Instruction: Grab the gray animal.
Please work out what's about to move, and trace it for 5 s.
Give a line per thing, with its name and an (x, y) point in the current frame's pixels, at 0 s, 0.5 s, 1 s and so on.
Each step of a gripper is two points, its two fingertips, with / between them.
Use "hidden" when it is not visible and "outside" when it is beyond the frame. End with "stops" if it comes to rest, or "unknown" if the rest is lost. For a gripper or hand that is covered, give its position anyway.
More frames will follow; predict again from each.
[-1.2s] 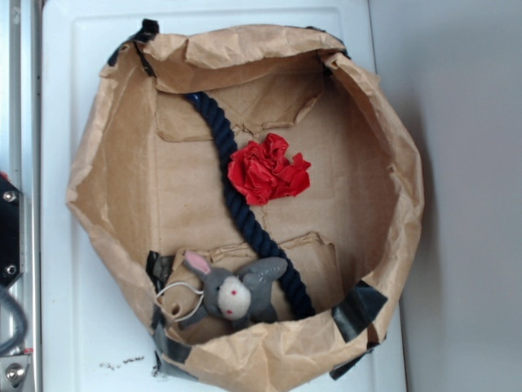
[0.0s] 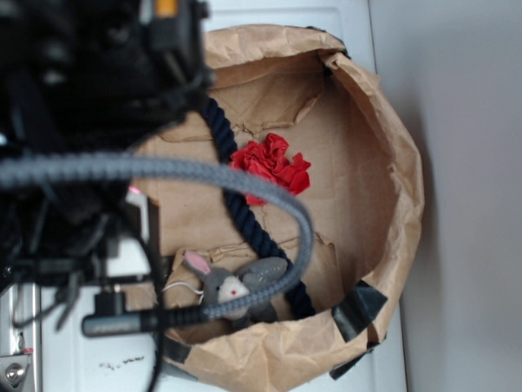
gray plush rabbit: (235, 294) (235, 294) (235, 294) (235, 296) hidden hidden hidden (237, 301) (237, 301) (242, 301) (253, 302)
black robot gripper: (110, 135)/(110, 208) (178, 147)/(178, 212) (246, 159)/(246, 215) (269, 185)/(269, 238) (249, 234)/(246, 285) (231, 274)/(227, 323) (227, 263)/(223, 313) (224, 241)/(220, 292) (222, 241)/(218, 292) (235, 245)/(232, 287) (257, 253)/(254, 282)

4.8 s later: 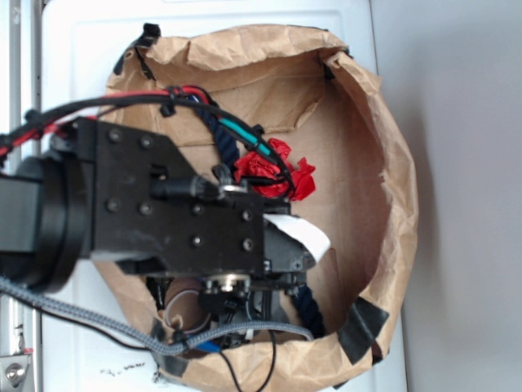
gray plush rabbit: (248, 301) (258, 302) (261, 296) (262, 292) (263, 291) (263, 291) (263, 291) hidden hidden hidden hidden
brown paper bag: (249, 212) (249, 211) (249, 208) (249, 207) (249, 207) (249, 207) (249, 206) (251, 205) stops
black robot gripper: (249, 249)/(246, 282) (264, 257)/(261, 281) (257, 255)/(254, 279) (182, 196)/(175, 251) (200, 196)/(194, 257) (251, 206)/(247, 262) (282, 222)/(279, 275) (284, 247)/(280, 297) (285, 271)/(281, 320) (279, 280)/(274, 315) (224, 290)/(219, 318)

